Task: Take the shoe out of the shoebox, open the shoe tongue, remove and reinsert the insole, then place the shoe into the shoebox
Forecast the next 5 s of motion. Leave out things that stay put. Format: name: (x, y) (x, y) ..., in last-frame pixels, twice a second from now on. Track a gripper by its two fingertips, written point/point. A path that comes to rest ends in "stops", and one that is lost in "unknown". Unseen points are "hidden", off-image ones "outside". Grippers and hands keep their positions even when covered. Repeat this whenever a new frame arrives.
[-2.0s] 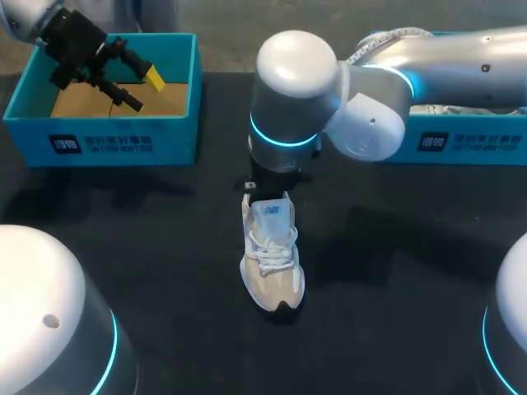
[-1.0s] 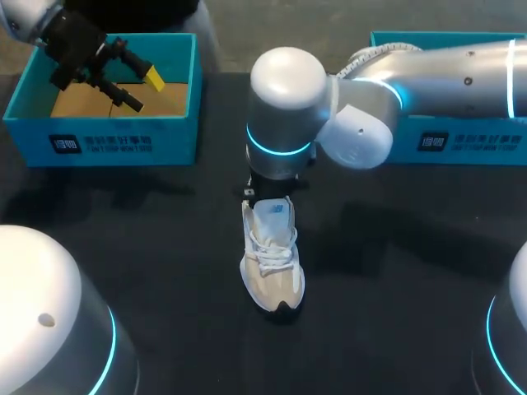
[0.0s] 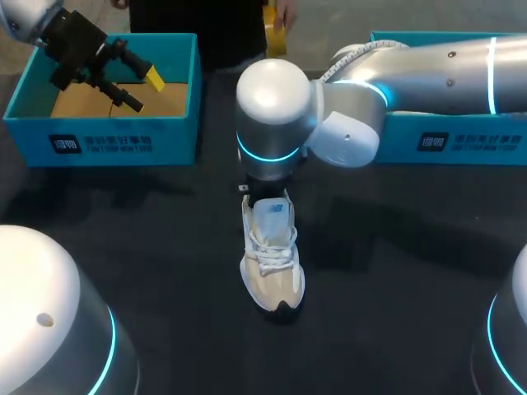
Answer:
robot's right gripper: (263, 203)/(263, 203) (268, 195)/(268, 195) (265, 208)/(265, 208) (265, 202)/(265, 202) (271, 206)/(271, 206) (274, 214)/(274, 214) (262, 217)/(283, 213) (251, 217)/(294, 213) (253, 213)/(296, 209) (250, 209)/(296, 205) (249, 205)/(298, 204)

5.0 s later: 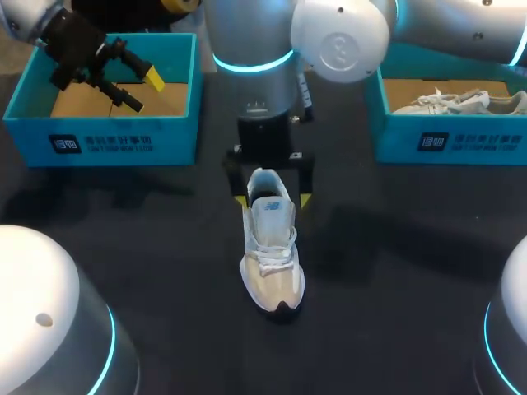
robot's right gripper: (249, 205)/(298, 204) (245, 207)/(283, 205) (258, 213)/(280, 213) (261, 214)/(281, 214) (261, 213)/(281, 213) (265, 209)/(283, 208) (260, 208)/(278, 207) (251, 207)/(279, 193) (251, 218)/(280, 186) (258, 216)/(279, 179) (269, 186)/(271, 148)

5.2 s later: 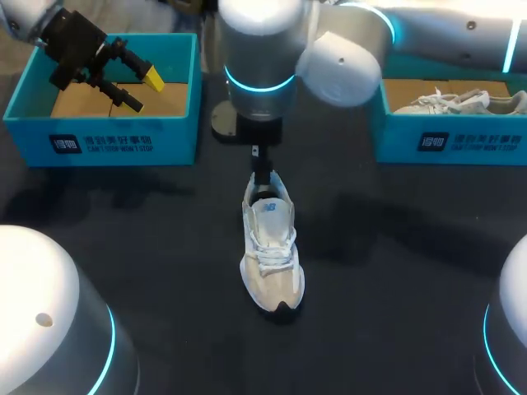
white and beige sneaker: (272, 245) (272, 245) (272, 245) (271, 233) (269, 211) (273, 183) (278, 155) (282, 127) (340, 89) (384, 63) (401, 52)
robot's right gripper: (264, 182)/(265, 145) (266, 188)/(266, 152) (268, 193)/(269, 167) (267, 187)/(268, 183) (265, 160)/(266, 156) (273, 110)/(274, 105) (276, 65)/(277, 59) (277, 64)/(278, 59) (330, 28)/(330, 23) (396, 1)/outside outside

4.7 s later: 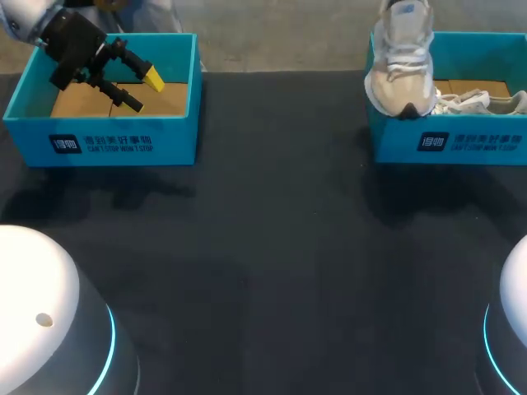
white and beige sneaker: (402, 53) (400, 51) (438, 49) (461, 44) (484, 39) (493, 32) (481, 24) (470, 17) (467, 12) (464, 7) (463, 5)

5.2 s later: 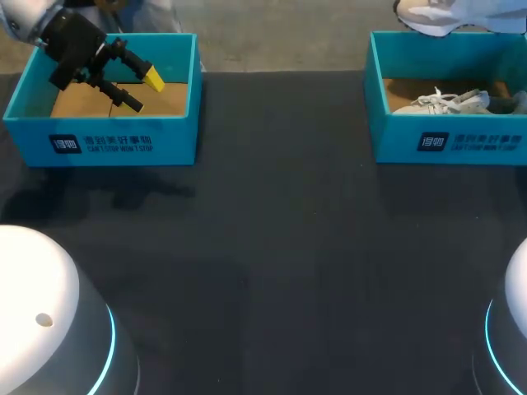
white and beige sneaker: (463, 5) (459, 21) (455, 36) (453, 45) (451, 53) (450, 62) (449, 70) (449, 76) stops
robot's right gripper: outside outside (521, 29)/(525, 28) (517, 40)/(522, 39) (516, 47)/(521, 47) (513, 59)/(518, 58) (510, 69)/(515, 69) (511, 79)/(515, 78) (510, 83)/(515, 83) (502, 82)/(520, 81) (496, 61)/(525, 60)

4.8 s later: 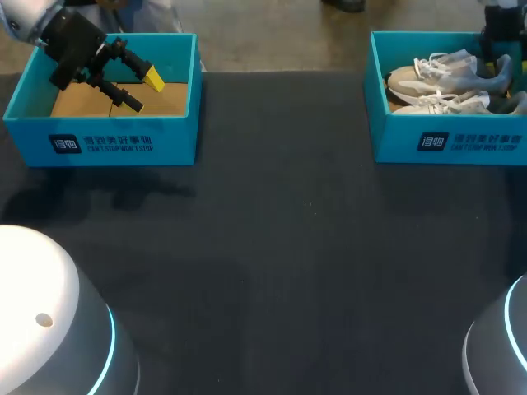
robot's left gripper: (160, 89)/(141, 109) (160, 89)/(141, 109) (160, 89)/(141, 109) (160, 89)/(141, 109) (163, 79)/(143, 102) (176, 43)/(152, 79) (174, 35)/(158, 78) (163, 35)/(157, 77) (143, 48)/(149, 78) (128, 69)/(147, 83) (119, 84)/(150, 87)
robot's right gripper: (499, 72)/(523, 70) (492, 45)/(525, 46) (485, 36)/(525, 41) (476, 54)/(519, 59) (477, 56)/(520, 61) (477, 57)/(521, 62) (477, 57)/(521, 62) (479, 72)/(523, 77) (481, 91)/(525, 97) (490, 99)/outside (491, 107)/outside

